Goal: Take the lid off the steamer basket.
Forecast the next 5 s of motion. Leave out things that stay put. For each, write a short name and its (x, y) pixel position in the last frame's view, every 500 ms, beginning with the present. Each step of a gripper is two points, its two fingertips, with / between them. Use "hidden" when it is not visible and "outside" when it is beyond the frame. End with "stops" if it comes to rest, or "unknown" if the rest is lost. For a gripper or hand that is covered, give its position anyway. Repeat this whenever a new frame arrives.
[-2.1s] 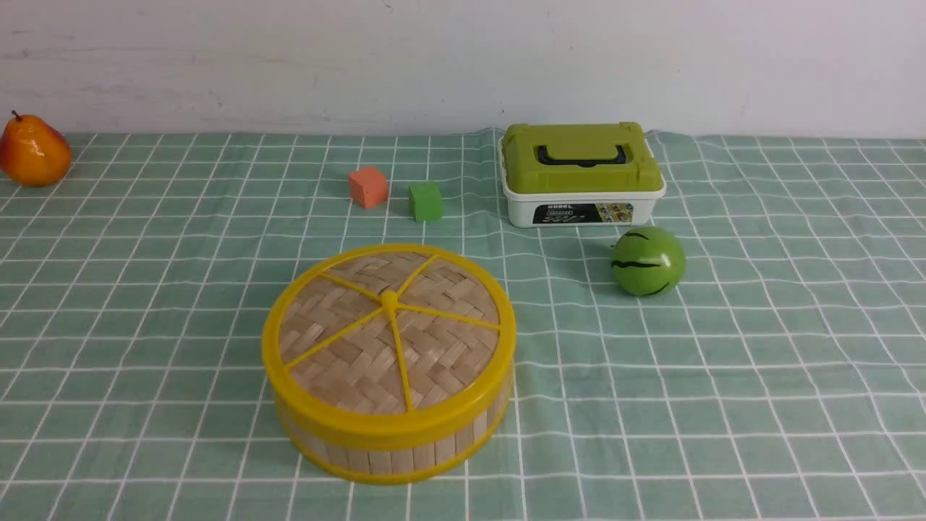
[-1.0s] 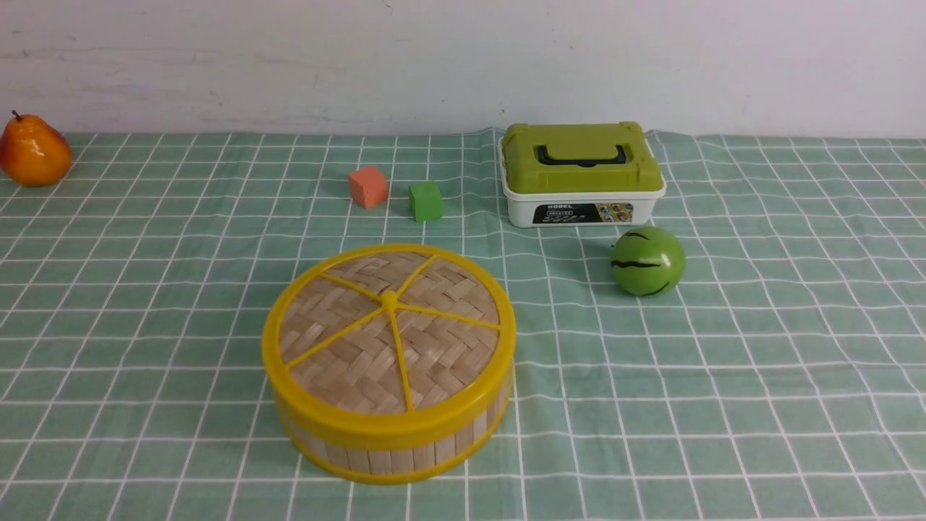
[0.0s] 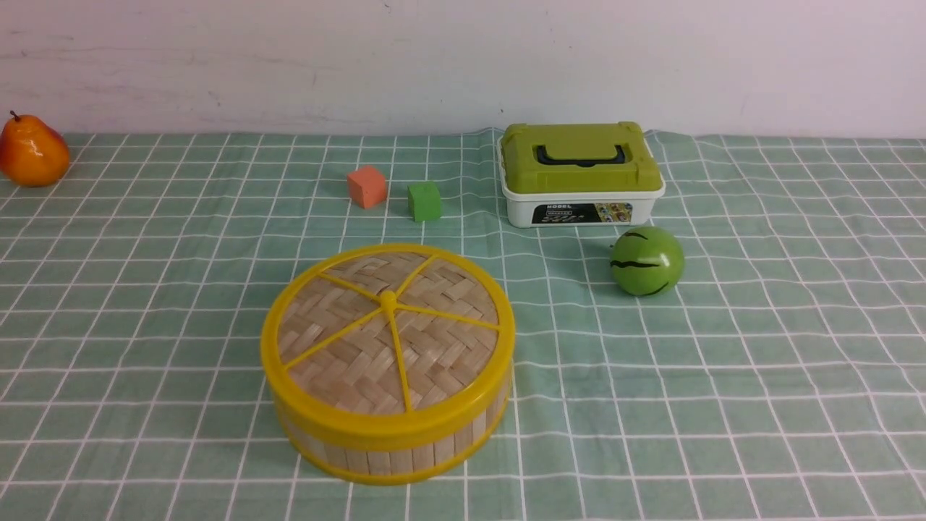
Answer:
yellow-rimmed woven steamer lid: (389, 337) (389, 337) (389, 337) (389, 337) (389, 337) (389, 337) (389, 337) (389, 337) (387, 314) (532, 255) (705, 307)
robot's right gripper: outside outside outside outside (640, 219)/(641, 218) (421, 284)/(447, 256) (362, 303)/(403, 270) (379, 310)/(394, 298) (381, 294)/(391, 286) (500, 151)/(512, 142) (752, 298)/(764, 292)

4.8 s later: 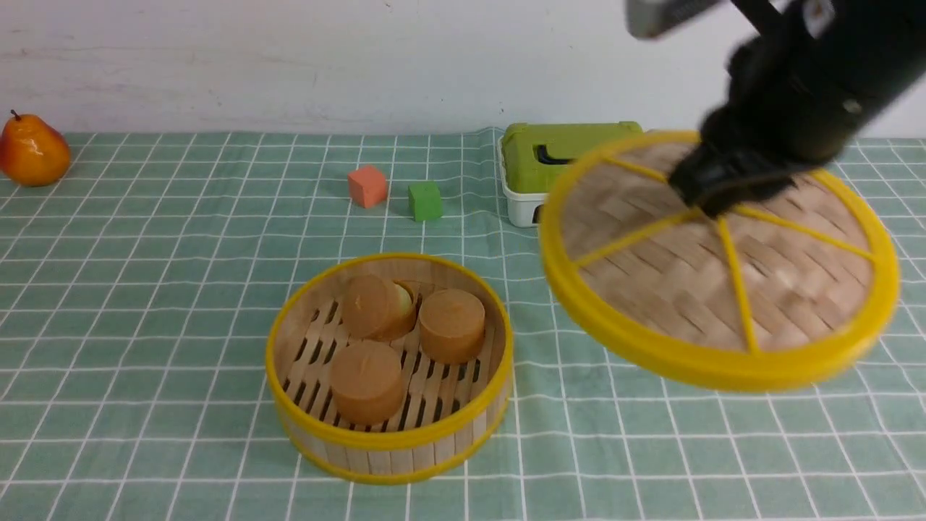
yellow-rimmed woven steamer lid: (719, 259) (684, 379) (675, 398) (670, 410) stops
robot's right gripper: (698, 194)/(711, 186) (684, 342)/(695, 337) (659, 365)/(694, 354) (897, 230)/outside outside outside outside outside outside outside outside

